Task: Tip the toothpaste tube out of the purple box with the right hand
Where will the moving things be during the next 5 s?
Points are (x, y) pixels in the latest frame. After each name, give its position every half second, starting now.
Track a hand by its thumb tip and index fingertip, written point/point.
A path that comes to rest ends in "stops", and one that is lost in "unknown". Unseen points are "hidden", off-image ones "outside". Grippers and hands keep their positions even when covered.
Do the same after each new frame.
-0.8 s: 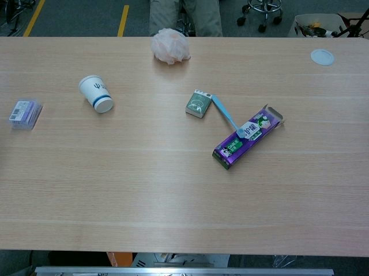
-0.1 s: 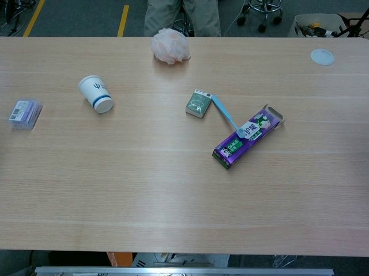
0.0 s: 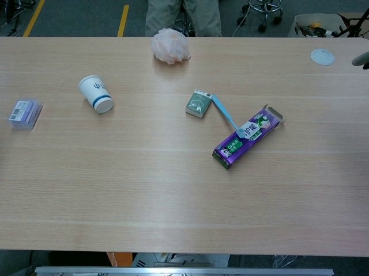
purple toothpaste box: (247, 137) (247, 137) (247, 137) (247, 137) (249, 139) (256, 140) (256, 140) (259, 135) (261, 132) stops
blue toothbrush: (228, 116) (228, 116) (228, 116) (228, 116) (227, 117) (227, 122) (226, 122) (219, 125) (212, 127) stops
right robot hand: (368, 106)/(353, 63) (298, 144)/(254, 105) (258, 158)/(206, 125) (235, 168)/(181, 144) (253, 175)/(201, 150) (295, 175)/(239, 147) (291, 171)/(235, 139) (307, 175)/(251, 145) (318, 172)/(264, 141) (312, 146)/(267, 108) (303, 143)/(260, 104)

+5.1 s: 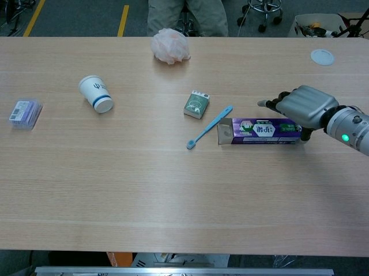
purple toothpaste box: (264, 131) (264, 131) (258, 125) (245, 107) (228, 98) (227, 95) (237, 100) (250, 121) (257, 134) stops
purple and white toothpaste tube: hidden hidden hidden hidden (225, 102) (163, 150) (159, 152) stops
right robot hand: (301, 142)/(258, 103) (295, 141)/(261, 112) (288, 132)/(263, 109) (276, 109)/(251, 88) (259, 91)/(231, 79) (255, 85)/(228, 75) (269, 98)/(243, 79) (288, 120)/(252, 94) (294, 125)/(262, 94) (350, 94)/(330, 45) outside

